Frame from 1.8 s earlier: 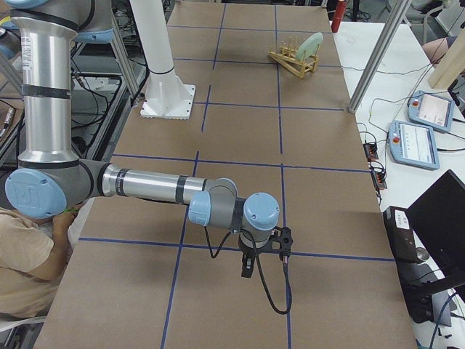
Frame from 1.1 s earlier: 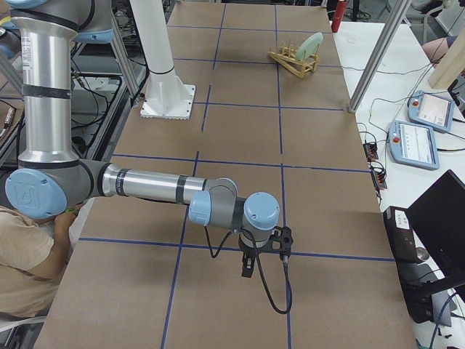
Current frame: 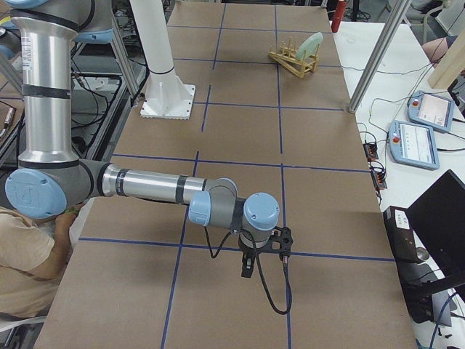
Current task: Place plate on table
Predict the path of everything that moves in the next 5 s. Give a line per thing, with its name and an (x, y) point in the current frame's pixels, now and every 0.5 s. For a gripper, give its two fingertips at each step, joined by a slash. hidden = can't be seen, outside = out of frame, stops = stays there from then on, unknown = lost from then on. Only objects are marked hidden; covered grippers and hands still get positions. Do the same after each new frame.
pale green plate: (309, 47) (309, 47) (309, 47) (309, 48) (309, 48) (310, 40) (312, 27) (286, 46) (261, 65) (250, 72) (238, 80)
robot's left gripper: (281, 1)/(286, 0) (296, 18)/(304, 15) (309, 31)/(317, 24) (311, 37)/(319, 30) (313, 42)/(320, 36) (318, 38)/(318, 37) (317, 17)/(317, 17) (296, 38)/(296, 38) (269, 68)/(270, 68) (252, 86)/(252, 86) (241, 93)/(241, 93)

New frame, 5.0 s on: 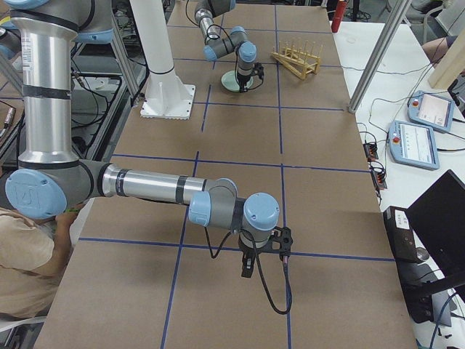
robot's left gripper: (241, 93)/(241, 94) (248, 86)/(251, 93) (275, 52)/(279, 62) (287, 10)/(286, 20) outside outside stops

